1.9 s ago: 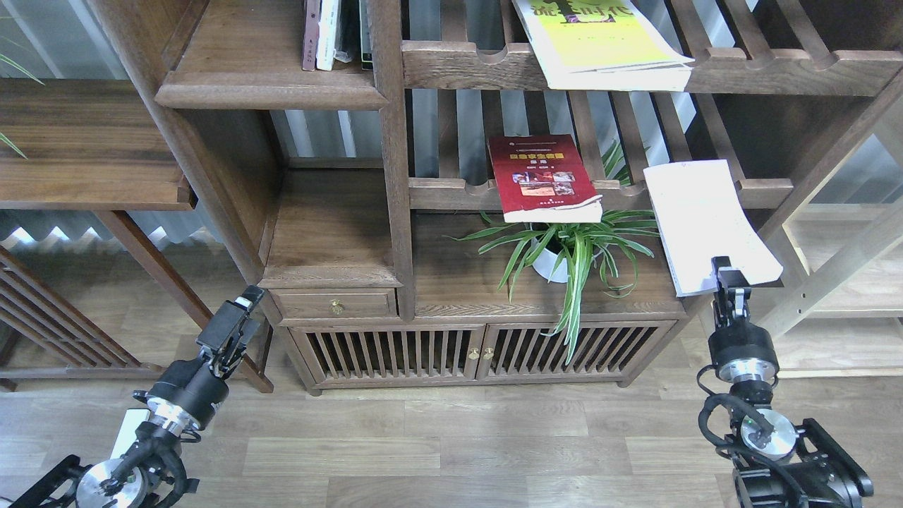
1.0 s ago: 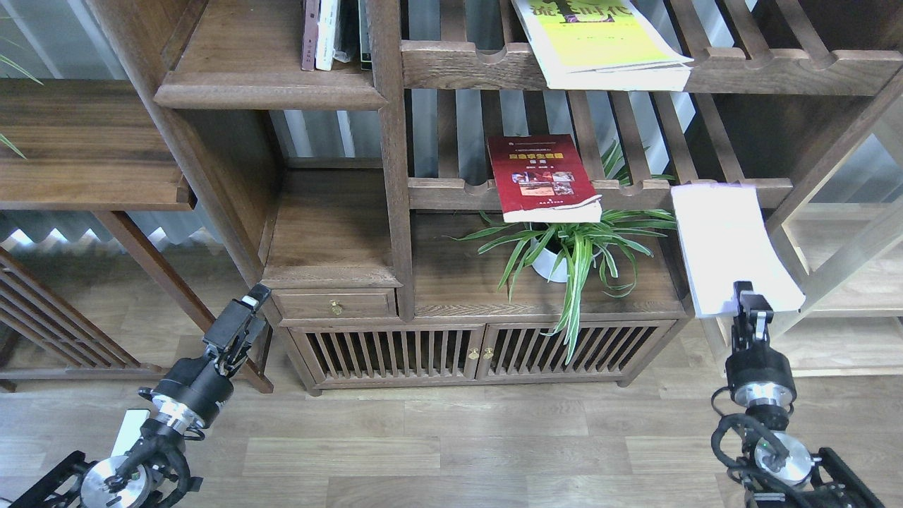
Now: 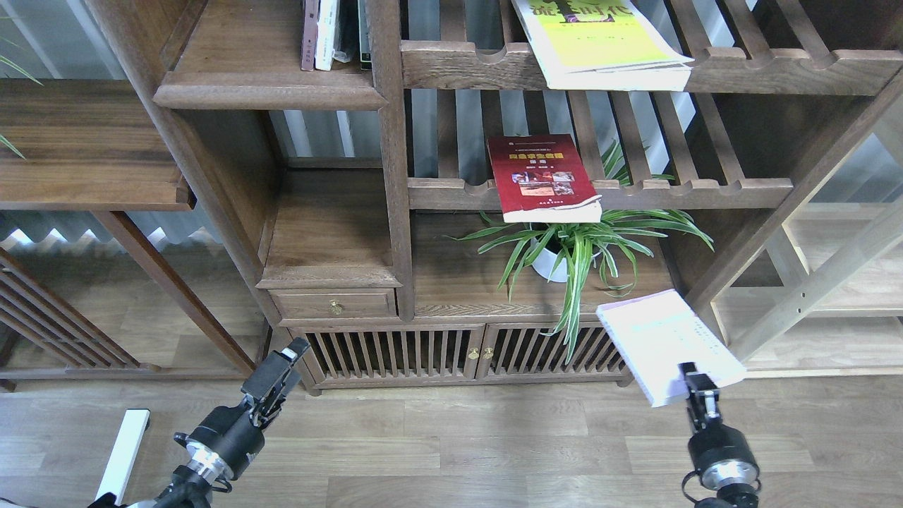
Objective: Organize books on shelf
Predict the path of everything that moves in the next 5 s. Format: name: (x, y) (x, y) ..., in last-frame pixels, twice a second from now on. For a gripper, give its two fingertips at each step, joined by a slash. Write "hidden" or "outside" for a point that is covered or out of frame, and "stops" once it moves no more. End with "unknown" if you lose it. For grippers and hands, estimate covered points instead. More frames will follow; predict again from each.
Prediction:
white and lilac book: (669, 346) (572, 343) (512, 352) (475, 356) (444, 359) (424, 361) (408, 339) (394, 351) (391, 359) stops
robot's left gripper: (285, 346)/(334, 381) (293, 381)/(342, 414) (318, 382)/(366, 415) (320, 351)/(369, 382) (318, 355)/(368, 384) (331, 354)/(379, 382) (338, 363)/(386, 392) (344, 361)/(392, 389) (354, 353)/(399, 383) (377, 364)/(403, 384) (386, 367)/(398, 375)
robot's right gripper: (684, 377)/(682, 377) (594, 369)/(591, 370) (540, 374)/(538, 375) (499, 374)/(497, 375) (483, 376)/(481, 378) (462, 376)/(460, 378) (450, 352)/(448, 354) (439, 363)/(437, 365) (435, 371)/(433, 373) stops

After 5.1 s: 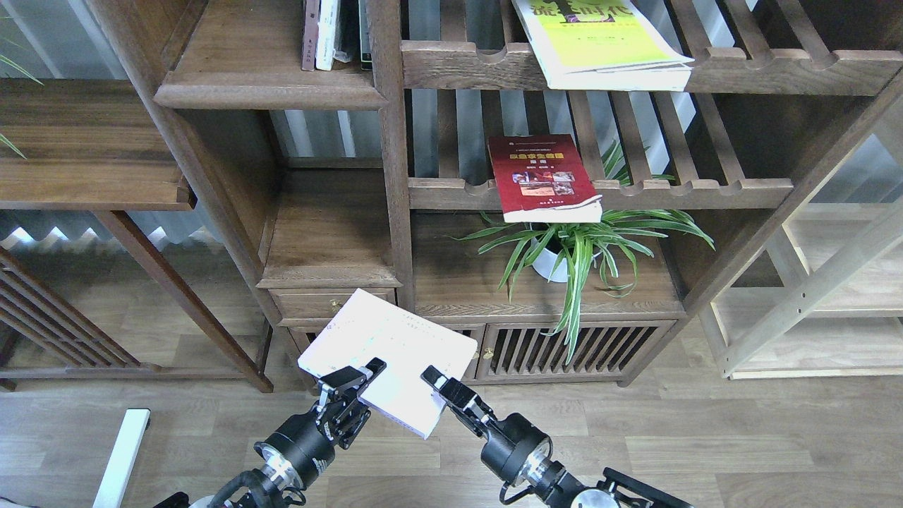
white and lilac book: (388, 361) (388, 363) (373, 365) (354, 342) (317, 301) (252, 268) (217, 258) (182, 178) (132, 74) (91, 16) (119, 0)
robot's left gripper: (387, 366)/(396, 373) (388, 370)/(389, 370) (368, 370)/(369, 371) (343, 363)/(343, 363) (334, 309)/(334, 309) (255, 283)/(255, 284) (220, 273)/(221, 274) (189, 186)/(190, 187) (132, 76)/(136, 79) (73, 3)/(75, 4) outside
robot's right gripper: (434, 374)/(432, 376) (435, 379)/(431, 383) (457, 370)/(440, 387) (487, 357)/(457, 383) (526, 334)/(493, 355) (544, 327)/(508, 346) (551, 324)/(514, 342) stops

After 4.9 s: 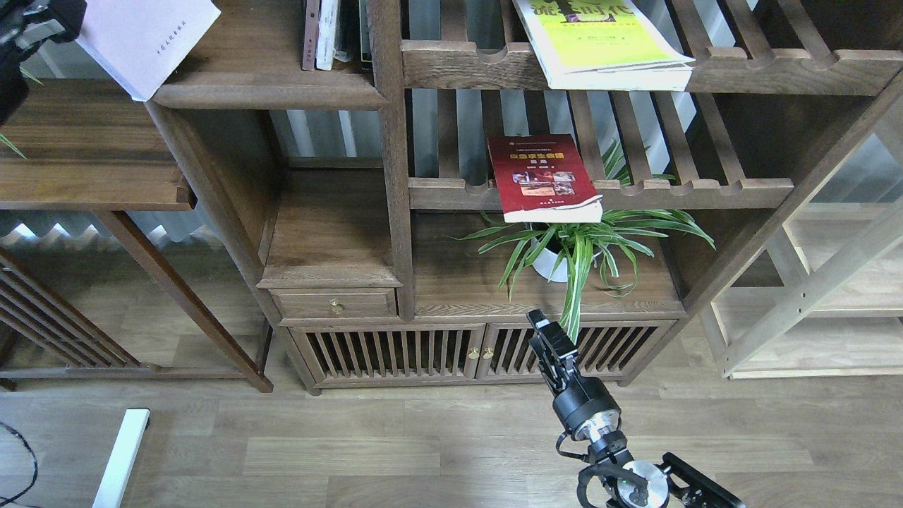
white and lilac book: (113, 0) (172, 0) (219, 1) (244, 10) (268, 14) (269, 13) (269, 13) (277, 15) stops
robot's right gripper: (554, 321)/(516, 338) (556, 320)/(518, 336) (569, 317)/(524, 335) (578, 319)/(528, 337) (582, 317)/(532, 335) (586, 320)/(536, 338) (587, 320)/(537, 338) stops

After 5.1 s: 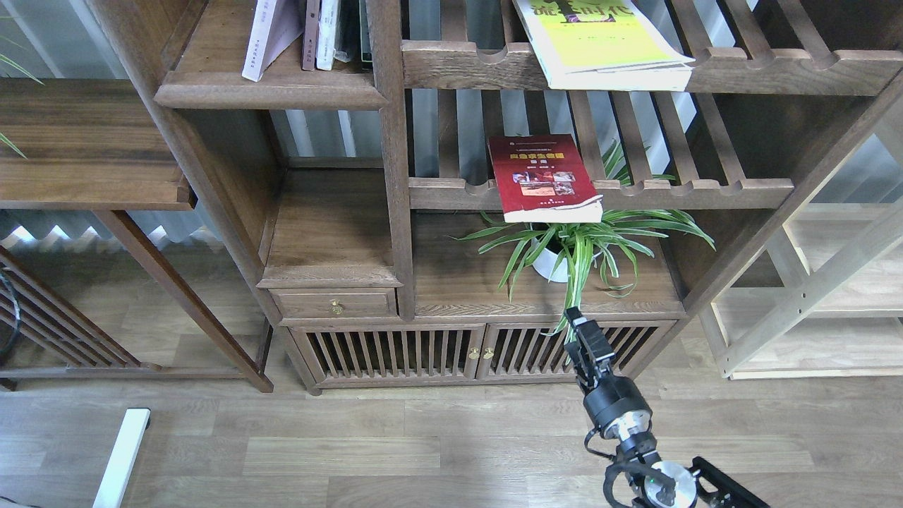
robot's left gripper: outside outside outside/(312, 42) (298, 178)/(355, 230) (304, 219)/(356, 266) (298, 230)/(349, 275) (285, 231)/(338, 275) (276, 229)/(330, 272) (270, 227)/(324, 270) (253, 219)/(309, 262) (250, 219)/(307, 262)
robot's right gripper: (596, 322)/(546, 340) (606, 293)/(554, 311) (619, 282)/(566, 299) (614, 281)/(561, 297) (598, 263)/(545, 279) (571, 235)/(517, 252) (578, 219)/(524, 236) (591, 202)/(538, 218) (574, 208)/(523, 226) (566, 187)/(534, 197) (554, 194)/(545, 196)

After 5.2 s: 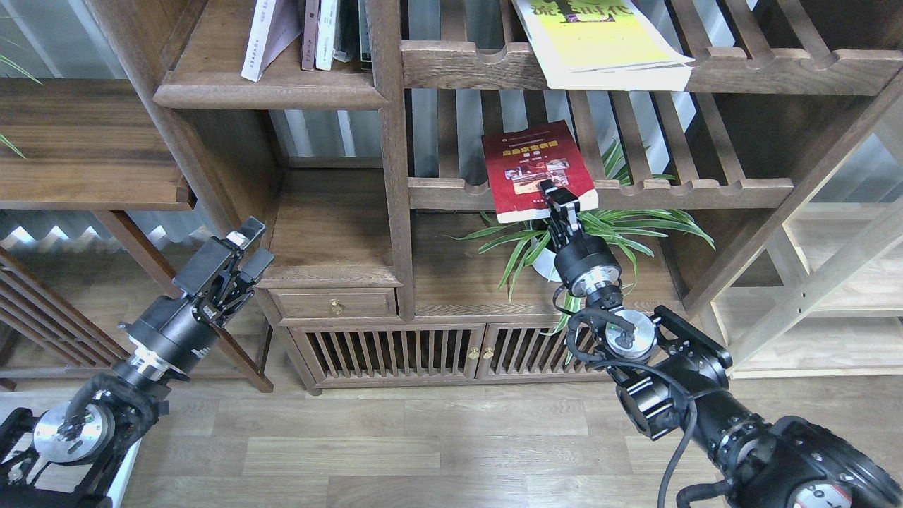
red book: (539, 171) (557, 180) (585, 198) (588, 217) (547, 243) (485, 278) (424, 315) (424, 320) (423, 322) (419, 324) (411, 327)
robot's left gripper: (249, 218)/(305, 261) (252, 220)/(308, 263) (283, 227)/(335, 273) (338, 229)/(385, 281) (358, 258)/(400, 308) (369, 286)/(409, 335) (386, 309)/(424, 358) (392, 314)/(416, 345) (400, 315)/(412, 330) (405, 317)/(409, 323) (395, 336)/(398, 340)
robot's right gripper: (547, 193)/(545, 194) (529, 192)/(527, 193) (593, 218)/(591, 219) (604, 245)/(601, 246) (560, 267)/(558, 268) (483, 308)/(480, 309) (447, 332)/(445, 334) (447, 338)/(444, 340) (447, 345)/(444, 347) stops

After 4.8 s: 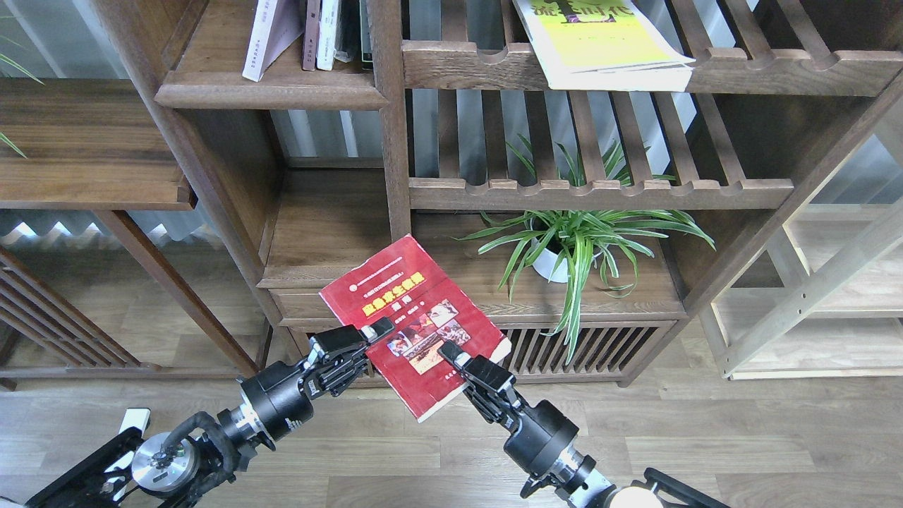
red book: (415, 327) (404, 327) (375, 301) (342, 269) (271, 206) (152, 113) (103, 44) (93, 12) (147, 2) (186, 0) (226, 0)
robot's left gripper: (399, 329)/(402, 333) (384, 330)/(385, 332) (390, 315)/(391, 317) (339, 284)/(340, 286) (268, 223)/(269, 225) (146, 130)/(148, 131) (87, 31)/(89, 34) outside outside outside outside
robot's right gripper: (448, 347)/(446, 349) (482, 330)/(440, 368) (530, 318)/(484, 356) (584, 310)/(536, 338) (583, 308)/(535, 335) (575, 309)/(528, 336) (572, 304)/(524, 332) (567, 300)/(519, 327) stops

